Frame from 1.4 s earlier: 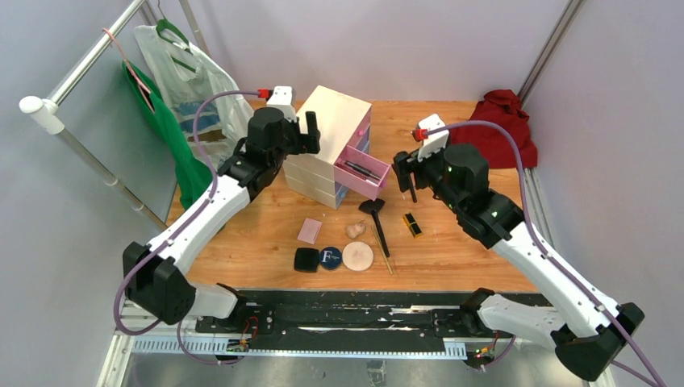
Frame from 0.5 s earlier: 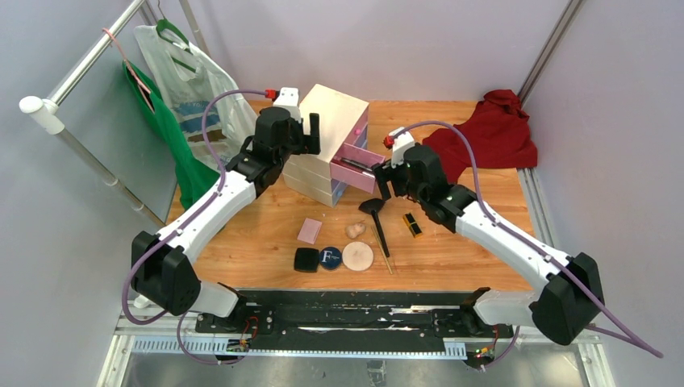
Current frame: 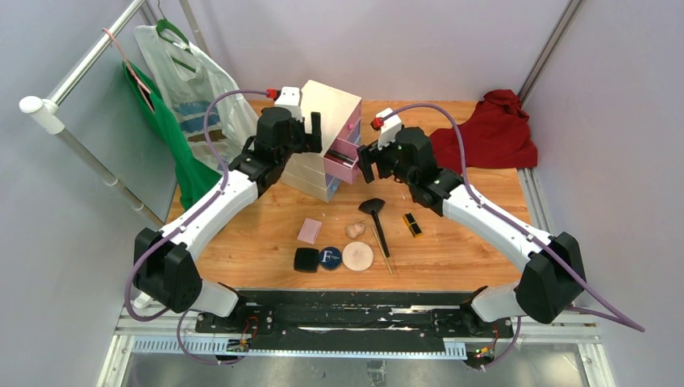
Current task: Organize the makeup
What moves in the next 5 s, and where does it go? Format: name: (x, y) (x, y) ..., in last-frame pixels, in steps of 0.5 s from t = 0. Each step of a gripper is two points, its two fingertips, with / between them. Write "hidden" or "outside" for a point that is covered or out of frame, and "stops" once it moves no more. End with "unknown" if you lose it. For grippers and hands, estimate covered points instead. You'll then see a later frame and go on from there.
pink drawer with makeup pencils: (338, 160) (336, 159) (335, 159) (333, 158) (332, 157) (330, 156) stops
robot's right gripper: (358, 163)/(382, 149) (343, 158)/(365, 144) (329, 152)/(349, 138) (358, 139)/(378, 131) (378, 121)/(382, 125) (363, 116)/(365, 118) (346, 129)/(351, 131) (346, 127)/(349, 128) stops

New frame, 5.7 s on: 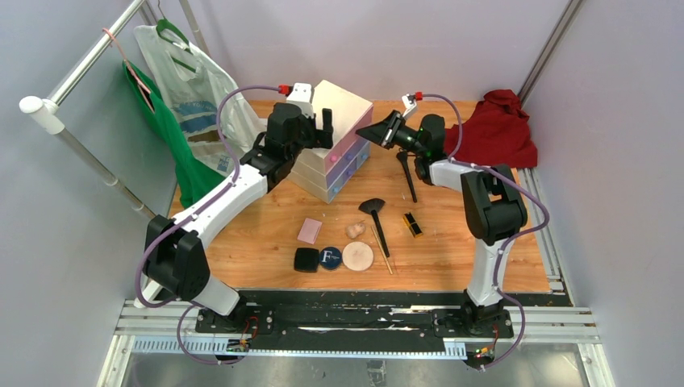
small wooden drawer organizer: (329, 140) (336, 141) (341, 142) (343, 142) (344, 143) (344, 144) (344, 144) (344, 144) (344, 144) (343, 142) (341, 138)
wide empty pink drawer: (351, 127) (357, 131) (361, 133) (362, 134) (360, 138) (359, 140) (359, 140) (359, 140) (359, 140) (358, 136) (358, 131)
robot's left gripper: (301, 125)/(332, 128) (304, 122)/(335, 125) (308, 115)/(339, 118) (310, 108)/(340, 110) (311, 107)/(341, 108) (312, 109)/(342, 111) (322, 116)/(351, 121) stops
robot's right gripper: (358, 131)/(359, 132) (367, 134)/(368, 135) (369, 137)/(370, 138) (371, 139)/(372, 140) (380, 130)/(380, 130) (382, 138)/(386, 138) (373, 150)/(377, 151) (359, 148)/(365, 150) (357, 153)/(361, 154) (358, 146)/(363, 147) (359, 138)/(364, 139)

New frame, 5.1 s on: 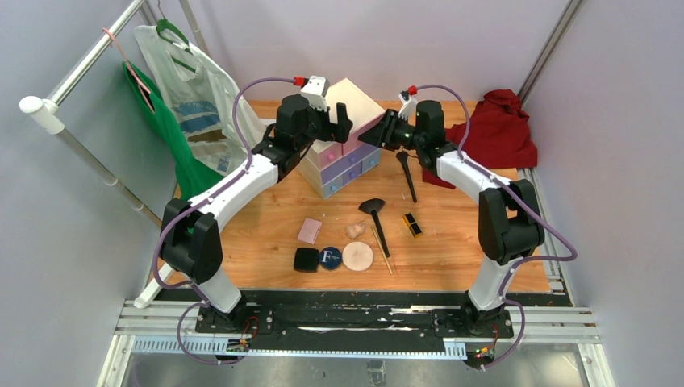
wide empty pink drawer: (358, 130) (358, 130) (363, 131) (368, 134) (371, 135) (378, 139) (384, 144) (387, 149) (387, 151) stops
robot's left gripper: (325, 118)/(353, 124) (326, 119)/(354, 125) (333, 114)/(361, 120) (335, 108)/(364, 113) (329, 100)/(358, 102) (330, 99)/(359, 101) (331, 99)/(359, 101) (330, 98)/(358, 100) (330, 99)/(358, 101) (329, 99)/(357, 102) (313, 111)/(342, 113)
robot's right gripper: (359, 137)/(364, 138) (363, 135)/(365, 135) (369, 139)/(371, 140) (374, 141)/(376, 142) (377, 141)/(379, 142) (383, 145)/(385, 146) (390, 155)/(393, 156) (396, 166)/(399, 166) (397, 168)/(400, 169) (393, 168)/(408, 168) (406, 169)/(426, 166)

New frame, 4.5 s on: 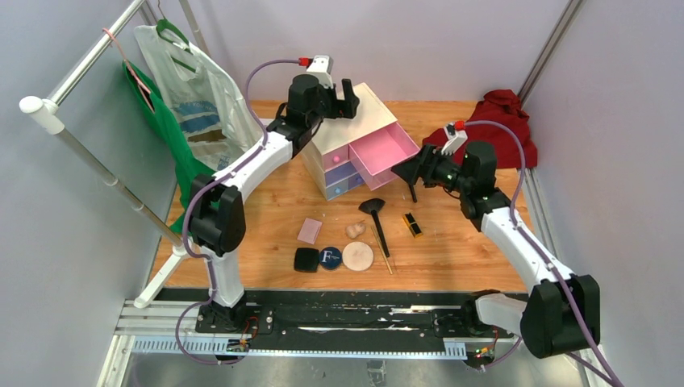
small wooden drawer organizer: (347, 140) (347, 140) (346, 140) (345, 140) (347, 139) (356, 135) (361, 133) (361, 133) (360, 132) (359, 130) (355, 127)
pink drawer with makeup pencils: (333, 155) (333, 155) (333, 155) (333, 155) (336, 154) (348, 150) (356, 146) (356, 146) (356, 146) (357, 144) (356, 140)
wide empty pink drawer: (384, 154) (384, 154) (384, 155) (385, 155) (389, 153) (400, 145) (407, 140) (407, 140) (407, 138) (406, 134) (403, 128)
robot's left gripper: (329, 99)/(357, 102) (312, 112)/(341, 113) (288, 144)/(318, 144) (287, 176)/(316, 175) (290, 178)/(319, 177) (302, 164)/(331, 163) (303, 166)/(331, 165) (285, 166)/(315, 165) stops
robot's right gripper: (393, 168)/(408, 168) (406, 169)/(426, 166) (411, 178)/(433, 174) (414, 182)/(437, 177) (419, 189)/(444, 184) (412, 200)/(435, 194) (392, 222)/(410, 212) (400, 210)/(414, 206) (402, 205)/(415, 204) (408, 199)/(420, 199) (404, 188)/(414, 189)

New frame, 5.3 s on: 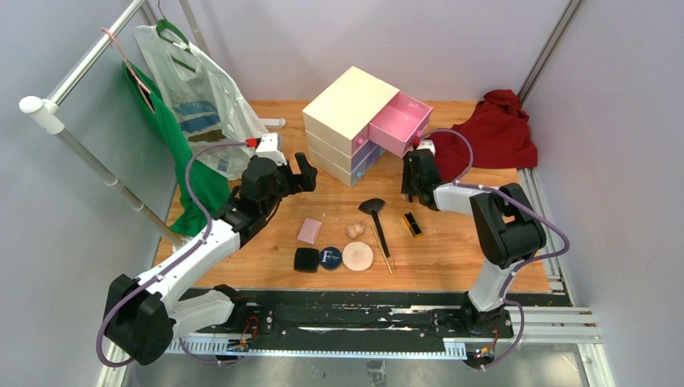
black round powder brush: (408, 175) (418, 171) (428, 163) (429, 124) (429, 85) (408, 89) (400, 93) (401, 85) (402, 77) (406, 65) (409, 76)
robot's right gripper: (405, 184)/(414, 184) (414, 183)/(415, 183) (436, 173)/(438, 173) (455, 143)/(457, 143) (431, 98)/(433, 98) (406, 101)/(408, 101) (402, 103)/(404, 103) (402, 115)/(403, 115) (402, 110)/(403, 110) (412, 62)/(414, 62) (415, 84)/(417, 84)

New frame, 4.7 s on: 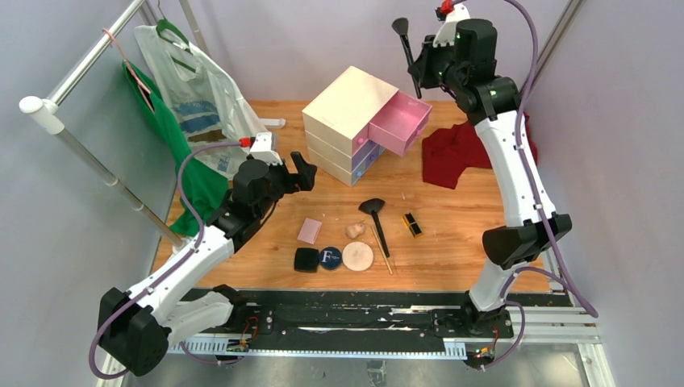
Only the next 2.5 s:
black round powder brush: (408, 57) (410, 93) (405, 111) (400, 106) (398, 101) (401, 107)
robot's right gripper: (412, 69)/(414, 69) (413, 103)/(414, 103) (409, 120)/(410, 120) (403, 114)/(404, 114) (400, 111)/(401, 111) (402, 116)/(404, 116)

